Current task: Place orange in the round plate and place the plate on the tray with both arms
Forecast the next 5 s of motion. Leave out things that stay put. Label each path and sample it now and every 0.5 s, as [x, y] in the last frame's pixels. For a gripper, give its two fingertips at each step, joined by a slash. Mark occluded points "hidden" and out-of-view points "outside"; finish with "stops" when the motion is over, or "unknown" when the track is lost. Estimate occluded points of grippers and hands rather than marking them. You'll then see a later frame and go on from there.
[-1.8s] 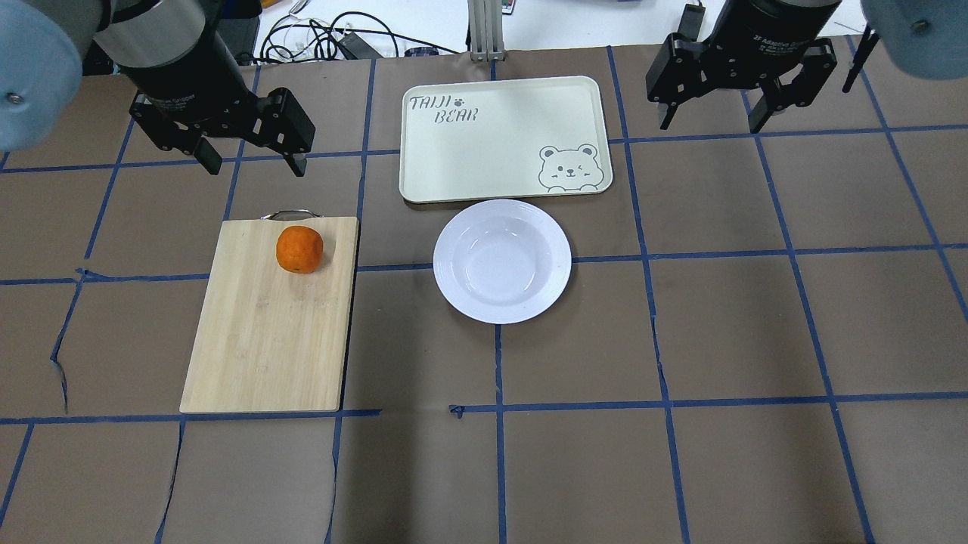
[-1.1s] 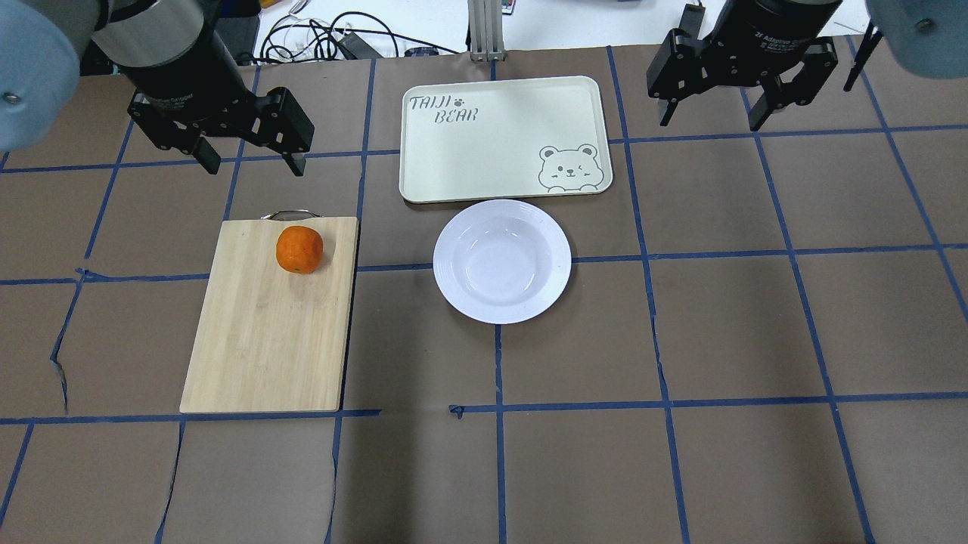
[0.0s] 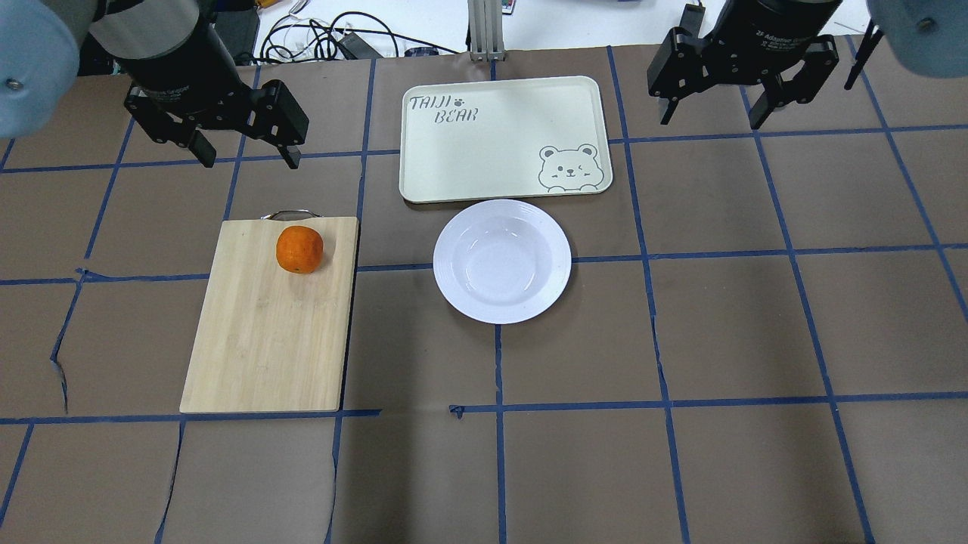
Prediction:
orange: [299, 249] [299, 249] [299, 249] [299, 249] [297, 250] [306, 246] [351, 226] [421, 243] [494, 265] [513, 251] [522, 250]
robot's left gripper: [216, 161]/[293, 161] [227, 164]/[300, 164] [259, 181]/[320, 183] [262, 227]/[316, 225] [275, 243]/[322, 242] [290, 242]/[329, 240] [346, 221]/[386, 215] [443, 237]/[483, 223] [477, 264]/[515, 248] [467, 250]/[515, 230] [408, 208]/[466, 191]
robot's right gripper: [665, 116]/[747, 120] [665, 116]/[747, 119] [665, 116]/[747, 120] [665, 116]/[748, 120] [666, 117]/[748, 120] [666, 118]/[748, 121] [666, 118]/[749, 121] [667, 119]/[749, 122] [667, 118]/[749, 122] [665, 114]/[747, 118] [641, 104]/[718, 116]

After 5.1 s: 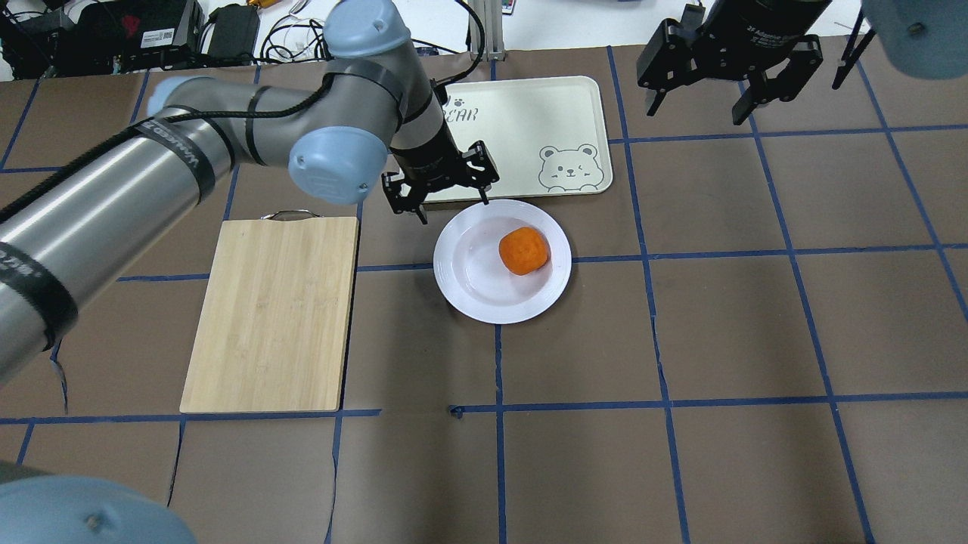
orange: [523, 251] [524, 248] [525, 246] [525, 245] [524, 245] [523, 245] [523, 245] [523, 244] [518, 243] [509, 241] [499, 237]
robot's left gripper: [381, 199]/[443, 184] [307, 154]/[383, 149] [299, 155]/[371, 153] [251, 159]/[325, 156] [241, 161]/[317, 157] stops
robot's right gripper: [631, 101]/[704, 118] [608, 148]/[661, 173] [576, 214]/[614, 239] [559, 245]/[594, 268] [540, 253]/[576, 276] [535, 260]/[570, 282] [527, 266]/[562, 286] [523, 267]/[553, 285] [521, 267]/[545, 281] [523, 271]/[532, 277] [525, 262]/[531, 266]

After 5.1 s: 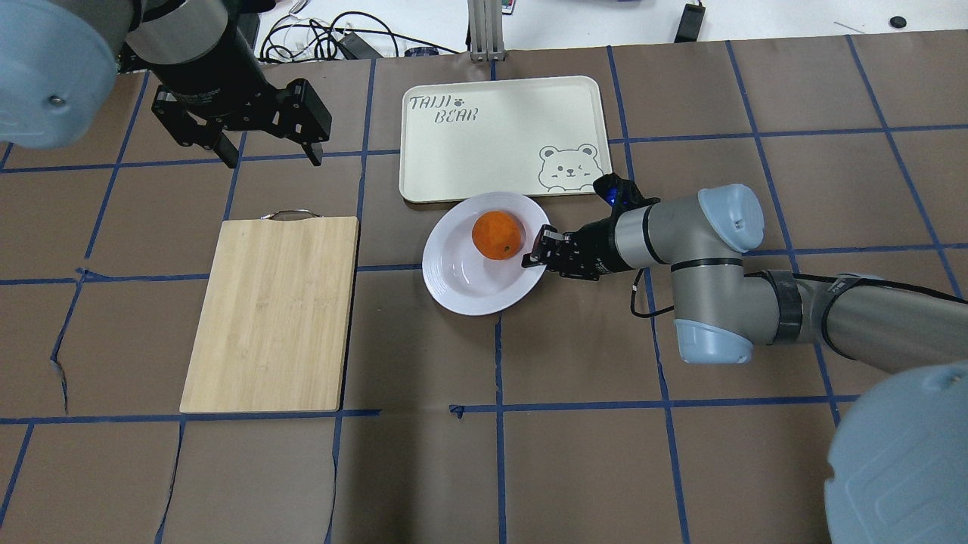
orange: [496, 236] [469, 248] [467, 232] [463, 184] [464, 109] [466, 81] [469, 107] [470, 122] [470, 125] [473, 133] [483, 136]
white round plate: [487, 254] [490, 248] [494, 231] [492, 188] [492, 112] [494, 83] [495, 109] [495, 123] [496, 127] [498, 132] [501, 134]
robot's right gripper: [525, 259]/[531, 263] [529, 257]/[533, 260] [533, 239]/[537, 242] [531, 178]/[533, 182] [531, 95]/[533, 100] [531, 93]/[534, 97] [532, 122]/[534, 125] [532, 131]/[534, 134] [531, 130]/[534, 133] [533, 132]/[536, 137] [558, 102]/[577, 127]

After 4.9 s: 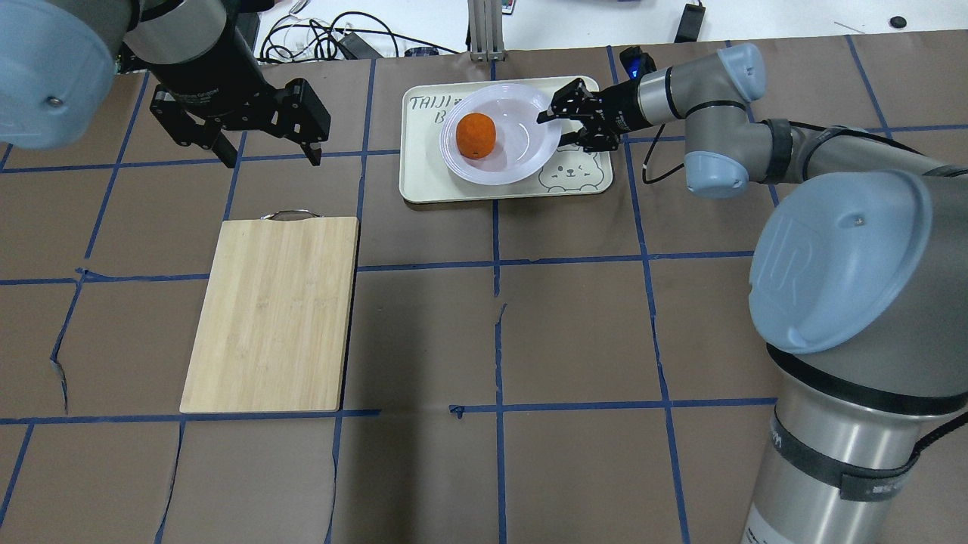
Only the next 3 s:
orange: [476, 136] [498, 135] [510, 133] [521, 132] stops
robot's right gripper: [544, 113]/[560, 134] [590, 82]/[616, 109] [642, 70]/[688, 90] [628, 81]/[695, 81] [643, 92]/[727, 85] [661, 98]/[745, 86] [661, 107]/[746, 99]

